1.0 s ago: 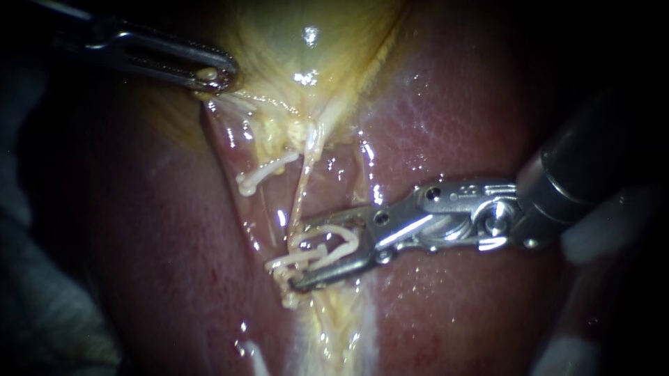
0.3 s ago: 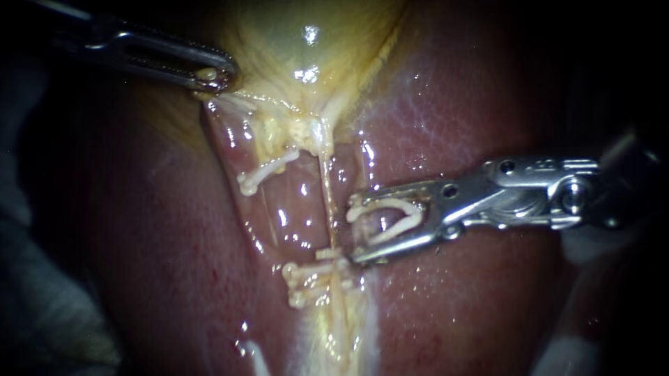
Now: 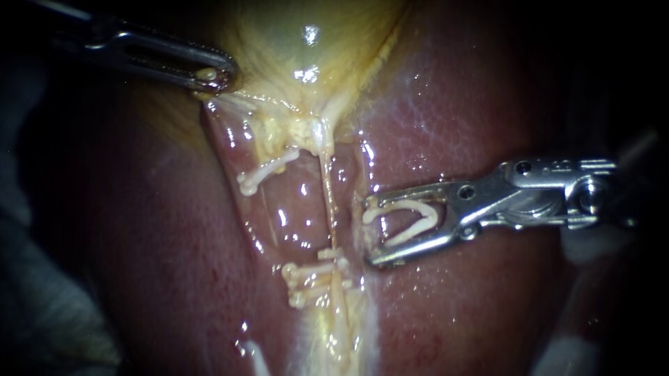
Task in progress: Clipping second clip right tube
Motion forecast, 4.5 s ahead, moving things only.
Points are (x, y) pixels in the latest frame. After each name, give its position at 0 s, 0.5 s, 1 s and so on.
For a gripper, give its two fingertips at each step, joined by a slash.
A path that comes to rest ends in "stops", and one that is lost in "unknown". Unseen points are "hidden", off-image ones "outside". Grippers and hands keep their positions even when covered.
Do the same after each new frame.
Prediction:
white surgical clip: (400, 222) (397, 218) (388, 219) (368, 221) (348, 224) (336, 228) (330, 234) (330, 244) (330, 253) (332, 257)
thin yellowish tissue tube: (330, 204) (330, 204) (330, 204) (329, 204) (328, 204) (328, 205) (330, 206) (333, 211) (336, 216) (338, 219)
right gripper: (365, 203)/(371, 261) (363, 198)/(365, 252) (356, 209)/(359, 248) (336, 212)/(338, 247) (316, 216)/(317, 247) (302, 222)/(305, 250) (292, 229)/(299, 256) (289, 244)/(299, 263) (289, 257)/(296, 269) (292, 262)/(298, 270)

